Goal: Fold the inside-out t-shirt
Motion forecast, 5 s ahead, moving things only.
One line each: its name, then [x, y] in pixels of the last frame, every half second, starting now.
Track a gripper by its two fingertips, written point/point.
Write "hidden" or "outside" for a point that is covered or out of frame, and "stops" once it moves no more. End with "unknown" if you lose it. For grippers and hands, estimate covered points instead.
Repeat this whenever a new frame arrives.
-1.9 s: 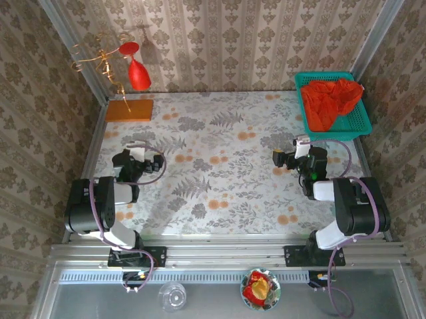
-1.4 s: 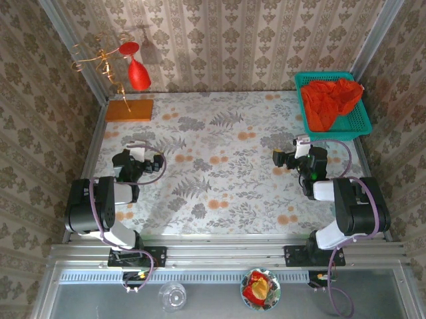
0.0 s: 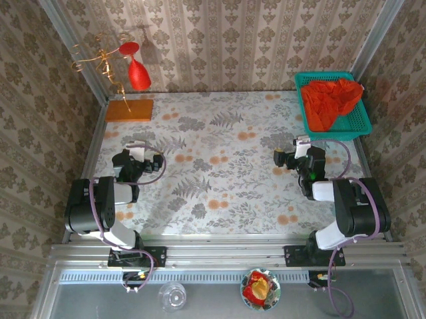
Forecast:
orange t-shirt: [328, 101] [328, 101] [328, 101] [328, 101] [327, 102] [325, 103] [316, 102] [267, 102] [195, 128] [203, 155] [211, 183]
robot's left gripper: [137, 148]/[159, 151] [130, 142]/[154, 144] [123, 144]/[148, 140] [123, 158]/[146, 153] [127, 161]/[149, 156] [129, 161]/[150, 156] [130, 161]/[150, 156] [130, 159]/[150, 155] [129, 160]/[150, 156] [140, 161]/[160, 159] [187, 173]/[201, 175]
robot's right gripper: [278, 150]/[299, 146] [284, 137]/[307, 135] [303, 112]/[325, 119] [313, 107]/[330, 117] [308, 108]/[313, 112] [317, 99]/[318, 99] [324, 61]/[324, 61] [260, 46]/[260, 46] [243, 69]/[244, 69] [263, 146]/[274, 147] [238, 164]/[246, 164]

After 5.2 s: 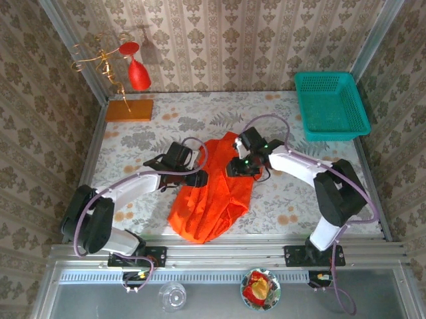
orange t-shirt: [214, 192] [210, 162] [206, 131] [211, 132] [219, 146] [226, 159] [234, 170] [239, 178] [238, 178] [233, 173] [216, 160]
robot's left gripper: [193, 177]/[205, 179] [202, 165]/[203, 165] [194, 102]/[194, 102] [192, 117]/[193, 117] [214, 135]/[215, 135] [228, 143]/[233, 148] [201, 145]/[208, 147] [191, 159]/[198, 158] [176, 162]/[182, 160] [168, 163]/[175, 160] [168, 164]/[175, 162]
robot's right gripper: [229, 174]/[237, 174] [226, 184]/[227, 184] [225, 129]/[225, 129] [253, 104]/[253, 104] [249, 109]/[250, 109] [249, 113]/[254, 113] [231, 146]/[240, 145] [213, 165]/[224, 162] [204, 156]/[204, 155] [209, 163]/[219, 157] [219, 157]/[220, 157]

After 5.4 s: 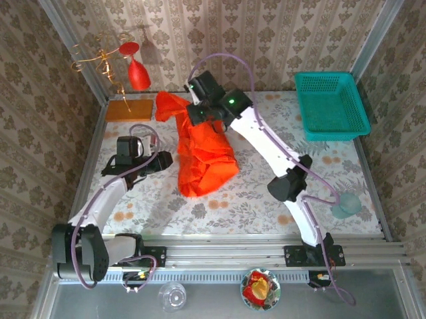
orange t-shirt: [202, 148] [206, 153] [210, 158] [214, 163] [211, 163] [209, 162] [208, 162] [208, 162] [207, 161] [214, 131] [223, 93]
robot's left gripper: [164, 160]/[172, 158] [162, 149]/[171, 148] [198, 163]/[207, 167] [202, 177]/[207, 180] [200, 158]/[200, 158] [196, 152]/[197, 153] [186, 147]/[187, 147] [187, 146]/[188, 146] [187, 144]/[188, 144] [181, 142]/[182, 142] [162, 83]/[162, 83]
robot's right gripper: [195, 112]/[195, 112] [232, 151]/[239, 150] [235, 164]/[245, 162] [244, 166]/[256, 164] [230, 172]/[240, 165] [219, 175]/[229, 165] [241, 161]/[250, 155] [233, 190]/[245, 177] [236, 182]/[246, 173] [248, 160]/[248, 160] [265, 44]/[266, 44]

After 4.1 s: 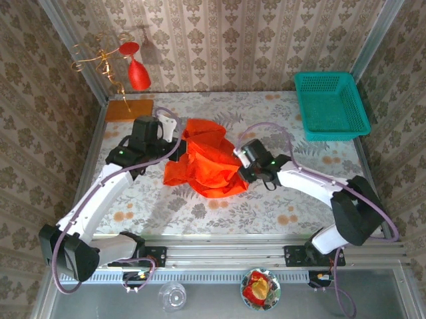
orange t-shirt: [207, 161] [216, 123] [225, 85] [233, 130] [238, 159] [237, 159] [238, 159] [240, 159] [240, 159] [240, 159] [243, 158]
robot's left gripper: [186, 144]/[186, 144] [179, 139]/[179, 139] [157, 72]/[158, 72] [179, 171]/[183, 172] [206, 167]/[219, 174] [216, 153]/[231, 159] [219, 152]/[219, 152] [222, 147]/[234, 156] [227, 145]/[243, 159] [222, 143]/[228, 147] [229, 144]/[229, 145]
robot's right gripper: [242, 172]/[248, 168] [248, 150]/[248, 149] [273, 23]/[274, 22] [248, 125]/[248, 125] [235, 150]/[236, 150] [232, 146]/[232, 146] [239, 146]/[239, 146] [243, 151]/[244, 151] [240, 146]/[241, 146] [242, 146]/[242, 146] [242, 158]/[250, 156]

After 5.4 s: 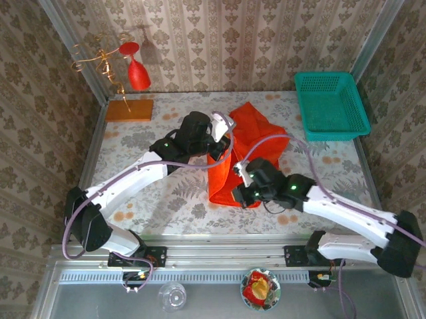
orange t-shirt: [245, 156] [247, 161] [249, 167] [245, 163] [235, 161] [228, 164] [224, 170] [216, 173] [212, 173] [218, 184] [219, 186]
robot's left gripper: [230, 139]/[230, 139] [231, 143]/[231, 143] [237, 146]/[237, 147] [238, 148]/[239, 149] [226, 138]/[226, 138] [197, 138]/[197, 138] [182, 156]/[182, 155] [156, 163]/[156, 162] [146, 160]/[147, 160] [169, 170]/[169, 170] [170, 171]/[170, 171]
robot's right gripper: [234, 193]/[234, 192] [241, 174]/[241, 174] [238, 162]/[240, 161] [222, 146]/[239, 144] [230, 155]/[234, 155] [223, 169]/[224, 169] [224, 150]/[225, 150] [254, 142]/[254, 142] [275, 167]/[276, 167] [248, 170]/[259, 169] [240, 175]/[253, 172]

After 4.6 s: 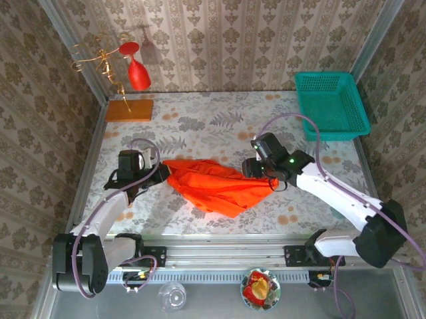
orange t-shirt: [219, 186] [220, 186] [220, 187] [223, 172] [227, 148] [222, 167] [216, 178] stops
robot's left gripper: [169, 170]/[169, 170] [170, 171]/[170, 171] [169, 172]/[169, 172] [168, 169]/[168, 168] [141, 142]/[142, 142] [146, 190]/[152, 186] [167, 166]/[178, 166] [202, 163]/[214, 170] [206, 166]/[217, 176] [217, 174]/[223, 183] [223, 173]/[223, 173]
robot's right gripper: [246, 169]/[258, 167] [242, 177]/[255, 173] [247, 170]/[248, 170] [251, 142]/[251, 142] [310, 101]/[311, 101] [307, 173]/[307, 173] [268, 167]/[280, 167] [241, 189]/[254, 179] [246, 156]/[246, 156] [260, 163]/[264, 163] [257, 178]/[261, 177]

